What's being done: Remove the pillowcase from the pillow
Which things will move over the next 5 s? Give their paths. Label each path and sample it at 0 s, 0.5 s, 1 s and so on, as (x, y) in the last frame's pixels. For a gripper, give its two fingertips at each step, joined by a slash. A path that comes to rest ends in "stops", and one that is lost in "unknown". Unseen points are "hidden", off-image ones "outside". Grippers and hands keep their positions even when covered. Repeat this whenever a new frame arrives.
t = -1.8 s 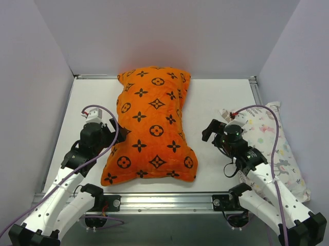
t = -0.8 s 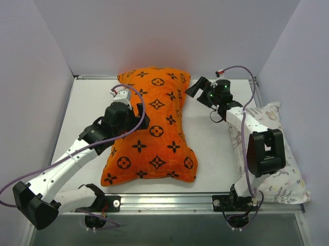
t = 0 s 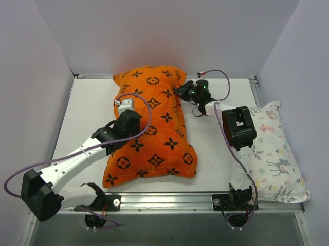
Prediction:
orange patterned pillowcase: (150, 125) (144, 121) (151, 123) (153, 124) (152, 124) (150, 121) (153, 129) (151, 137) (147, 138) stops
robot's left gripper: (137, 129)/(139, 129) (117, 118)/(126, 115) (117, 99)/(137, 98) (126, 111)/(145, 117) (133, 117)/(147, 122) (122, 100)/(122, 100) (139, 96)/(140, 96) (130, 85)/(145, 84) (177, 112)/(193, 119) (188, 118)/(201, 124) (182, 121)/(191, 125)
robot's right gripper: (172, 91)/(172, 91) (172, 84)/(172, 84) (167, 89)/(168, 89) (166, 90)/(166, 90) (167, 91)/(167, 91) (163, 95)/(163, 95) (166, 100)/(168, 100) (166, 88)/(181, 90) (206, 115)/(220, 120) (202, 137)/(213, 143) (208, 137)/(208, 137)

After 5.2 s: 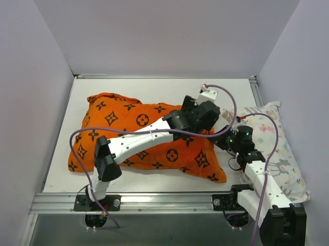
orange patterned pillowcase: (145, 137) (145, 137) (145, 137) (144, 138) (144, 138) (143, 137) (137, 136) (135, 135) (131, 133) (128, 133) (126, 133)
plain white pillow: hidden hidden hidden (148, 135) (148, 134) (148, 134) (147, 133) (144, 132) (138, 129) (135, 130) (134, 131)
robot's left gripper: (188, 112)/(206, 118) (190, 123)/(199, 127) (166, 123)/(166, 123) (149, 134)/(149, 134) (155, 131)/(155, 131) (155, 128)/(155, 128) (149, 124)/(150, 124) (150, 122)/(150, 122) (141, 116)/(150, 116) (144, 110)/(158, 112) (164, 117)/(180, 119)
robot's right gripper: (208, 138)/(208, 138) (208, 138)/(208, 138) (209, 138)/(209, 138) (212, 136)/(213, 136) (189, 128)/(204, 130) (180, 131)/(187, 131) (209, 139)/(209, 139) (192, 136)/(192, 136) (183, 123)/(183, 123) (179, 123)/(179, 123) (181, 126)/(181, 126)

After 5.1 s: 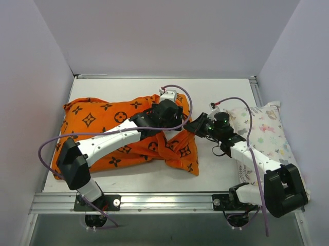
orange patterned pillowcase: (125, 133) (126, 133) (129, 131) (129, 129) (127, 130) (126, 134) (125, 136) (122, 136) (120, 136) (126, 136) (138, 134)
plain white pillow: (134, 131) (134, 131) (135, 130) (136, 127) (135, 129) (135, 134) (134, 136) (134, 138) (135, 136) (143, 133) (153, 130)
robot's left gripper: (164, 121)/(180, 123) (167, 125)/(184, 127) (179, 121)/(179, 121) (162, 107)/(162, 107) (156, 106)/(156, 106) (165, 132)/(165, 132) (168, 134)/(168, 134) (165, 142)/(165, 142) (162, 136)/(162, 136) (174, 124)/(174, 124) (193, 119)/(193, 119)
robot's right gripper: (184, 128)/(184, 128) (195, 134)/(195, 134) (195, 134)/(195, 134) (198, 132)/(198, 132) (195, 133)/(195, 133) (190, 134)/(201, 137) (174, 124)/(188, 122) (196, 118)/(196, 118) (170, 110)/(174, 112) (202, 96)/(211, 105) (194, 133)/(205, 138)

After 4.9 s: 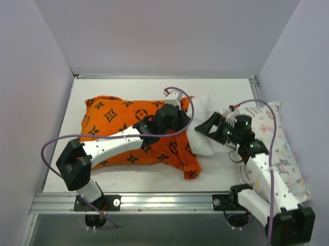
orange patterned pillowcase: (138, 134) (139, 134) (138, 134) (138, 134) (138, 133) (138, 131) (129, 126) (130, 128) (132, 131) (130, 130) (127, 130)
plain white pillow: (153, 130) (154, 130) (154, 130) (154, 130) (154, 129) (153, 126) (159, 119) (161, 122) (160, 131) stops
robot's left gripper: (191, 119)/(191, 119) (195, 122)/(195, 122) (181, 107)/(196, 109) (119, 132)/(137, 128) (131, 139)/(148, 135) (130, 128)/(130, 128) (96, 118)/(96, 118) (107, 124)/(107, 124) (123, 97)/(139, 98) (169, 97)/(184, 104) (175, 103)/(177, 104)
robot's right gripper: (195, 128)/(206, 135) (195, 135)/(196, 136) (197, 133)/(198, 134) (198, 132)/(199, 133) (197, 132)/(198, 132) (197, 127)/(199, 127) (206, 113)/(207, 114) (198, 132)/(200, 132) (197, 144)/(210, 148) (197, 114)/(210, 123) (192, 115)/(192, 116)

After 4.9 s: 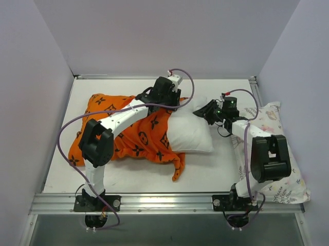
orange patterned pillowcase: (127, 130) (129, 131) (129, 132) (124, 135) (121, 135) (120, 132) (141, 118) (146, 116) (145, 116) (140, 115) (134, 117)
plain white pillow: (160, 128) (161, 129) (169, 126) (158, 121) (155, 119) (154, 117) (177, 111) (183, 111) (181, 112) (177, 115) (171, 119)
robot's left gripper: (174, 103)/(180, 106) (174, 102)/(174, 102) (133, 96)/(134, 96) (122, 93)/(136, 89) (133, 114)/(152, 113) (141, 139)/(142, 139) (112, 126)/(112, 126) (112, 140)/(126, 134) (133, 141)/(149, 137) (132, 126)/(132, 126) (97, 111)/(97, 111)
robot's right gripper: (192, 114)/(194, 116) (200, 118)/(200, 119) (212, 114)/(213, 115) (215, 106)/(224, 111) (173, 117)/(190, 111) (175, 114)/(175, 114) (200, 106)/(201, 106) (207, 109)/(207, 109) (204, 111)/(205, 111) (203, 112)/(204, 112) (201, 112)/(201, 112)

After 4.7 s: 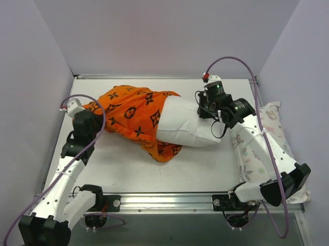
orange patterned pillowcase: (136, 115) (133, 118) (133, 119) (137, 112) (138, 112) (138, 115) (138, 120) (135, 115) (133, 109) stops
robot's left gripper: (102, 116)/(102, 116) (106, 106)/(106, 106) (138, 85)/(138, 85) (145, 84)/(148, 84) (147, 84)/(160, 84) (151, 87)/(164, 87) (143, 88)/(160, 88) (126, 116)/(144, 113) (128, 125)/(144, 122) (134, 121)/(134, 121) (137, 119)/(153, 119)
robot's right gripper: (200, 112)/(200, 112) (200, 121)/(200, 121) (194, 107)/(194, 107) (196, 90)/(210, 98) (205, 78)/(223, 84) (182, 106)/(199, 107) (186, 100)/(187, 100) (189, 104)/(191, 105) (180, 105)/(198, 106) (174, 130)/(192, 128) (181, 126)/(181, 126)

